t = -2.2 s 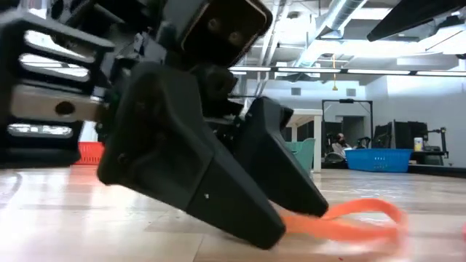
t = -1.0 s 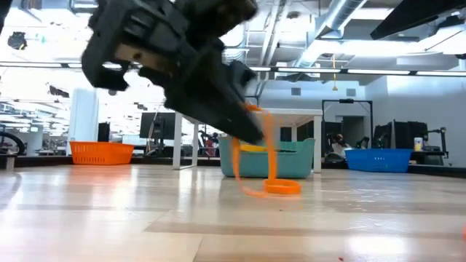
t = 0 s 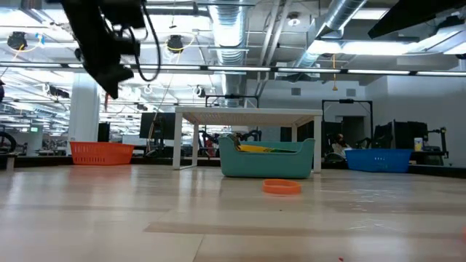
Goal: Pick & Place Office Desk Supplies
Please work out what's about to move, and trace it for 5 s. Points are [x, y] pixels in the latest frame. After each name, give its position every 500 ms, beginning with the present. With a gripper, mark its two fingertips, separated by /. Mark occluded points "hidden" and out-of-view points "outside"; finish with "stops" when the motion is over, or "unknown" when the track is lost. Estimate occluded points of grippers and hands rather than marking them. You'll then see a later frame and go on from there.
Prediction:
orange rubber band: [106, 100] [106, 117] [106, 133] hidden hidden hidden hidden hidden hidden hidden hidden
robot's left gripper: [116, 97]/[116, 97] [116, 120]/[116, 120] [111, 132]/[111, 132] [110, 131]/[116, 137] [115, 113]/[120, 117] [133, 106]/[120, 105] [209, 96]/[181, 95] [273, 119]/[254, 114] [293, 154]/[280, 155] [293, 179]/[281, 184] [287, 192]/[281, 195]
robot's right gripper: [374, 31]/[370, 36] [374, 31]/[370, 36] [370, 43]/[367, 45] [370, 43]/[367, 45] [370, 43]/[367, 45] [366, 44]/[364, 47] [368, 42]/[365, 45] [372, 38]/[368, 42] stops

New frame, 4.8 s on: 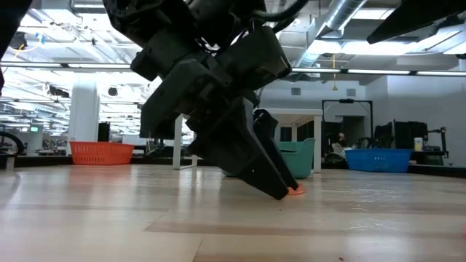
orange rubber band: [286, 188] [286, 186] [255, 164] [156, 133] [109, 128] [103, 131] [104, 135] hidden hidden hidden hidden
robot's left gripper: [290, 191]/[280, 197] [284, 193]/[283, 193] [258, 154]/[258, 154] [152, 115]/[152, 115] [109, 118]/[109, 118] [113, 122]/[113, 122] [116, 127]/[117, 128] [126, 128]/[134, 130] [151, 126]/[150, 121] [169, 56]/[157, 41] [166, 34]/[152, 18]
robot's right gripper: [372, 38]/[368, 42] [372, 38]/[368, 41] [373, 37]/[368, 41] [373, 35]/[369, 40] [373, 36]/[368, 40] [370, 36]/[366, 40] [365, 40]/[362, 43] [365, 40]/[362, 43] [372, 43]/[367, 49] outside/[432, 94] outside/[464, 173]

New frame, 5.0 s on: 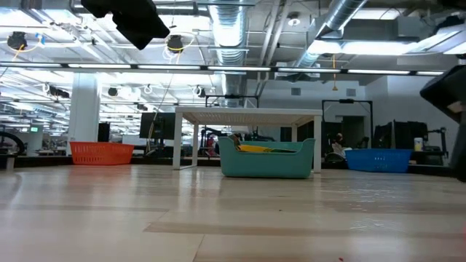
orange rubber band: [465, 233] [465, 233] [430, 215] [383, 160] [336, 104] [290, 49] [261, 53] [225, 85] [156, 79] [136, 104] [116, 130]
robot's left gripper: [166, 34]/[152, 18] [169, 27]/[155, 9] [169, 26]/[156, 8] [161, 16]/outside [220, 17]/outside [261, 48]/[260, 29] [262, 49]/[261, 35] [224, 89]/[224, 89] [153, 71]/[153, 71] [120, 118]/[120, 118] [111, 131]/[111, 131]
robot's right gripper: outside/[464, 173] outside/[459, 216] outside [377, 115]/[377, 115] [297, 23]/[297, 23] [276, 30]/[276, 30] [258, 17]/[258, 17] [269, 13]/[269, 11] [291, 31]/[293, 21] [318, 14]/[321, 11] [321, 14]/[324, 10]

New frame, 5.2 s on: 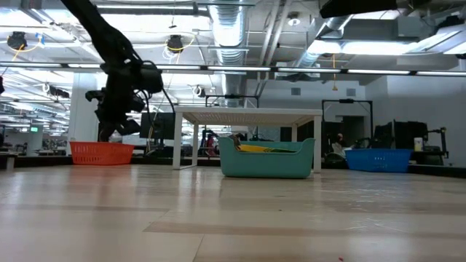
robot's left gripper: [108, 134]/[108, 134] [109, 124]/[112, 128] [106, 116]/[113, 125] [113, 117]/[120, 125] [122, 127]/[131, 131] [118, 135]/[129, 139] [121, 141]/[130, 143] [124, 140]/[134, 143] [119, 138]/[129, 141] [115, 139]/[125, 143] [114, 140]/[124, 144]
robot's right gripper: [322, 14]/[324, 11] [327, 22]/[329, 18] [327, 22]/[329, 18] [330, 20]/[331, 16] [333, 17]/[334, 13] [342, 9]/[341, 6] stops

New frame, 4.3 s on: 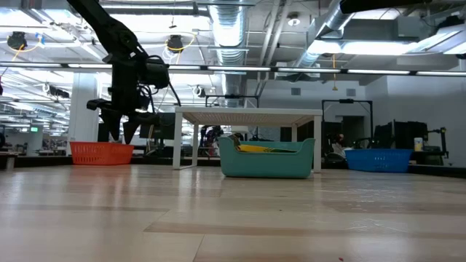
orange plastic basket: [102, 154] [107, 153] [112, 153] [119, 153] [133, 154] [133, 154] [133, 154] [128, 153] [116, 149] [119, 128] [144, 97]
robot's left gripper: [118, 138]/[127, 142] [115, 140]/[124, 144] [113, 145]/[123, 148] [137, 150]/[146, 149] [154, 140]/[163, 138] [132, 132]/[137, 134] [134, 140]/[138, 143] [132, 147]/[135, 149] [121, 144]/[121, 145] [118, 113]/[118, 113] [136, 81]/[136, 81]

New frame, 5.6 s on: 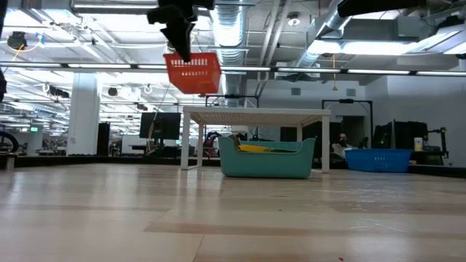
orange plastic basket: [193, 73] [202, 80] [210, 88] [215, 93] [213, 96] stops
robot's left gripper: [186, 61]/[186, 61] [204, 71]/[204, 71] [209, 82]/[209, 82] [213, 82]/[213, 82] [208, 92]/[208, 93] [211, 91]/[211, 92] [210, 74]/[209, 76] [187, 30]/[186, 29] [177, 6]/[177, 5] outside outside
robot's right gripper: [339, 13]/[339, 10] [337, 14]/[338, 11] [337, 14]/[338, 10] [337, 14]/[338, 10] [339, 13]/[339, 9] [339, 13]/[339, 9] [339, 13]/[339, 9] [327, 53]/[329, 52] [333, 86]/[333, 86] [333, 122]/[333, 122] [311, 122]/[311, 122]

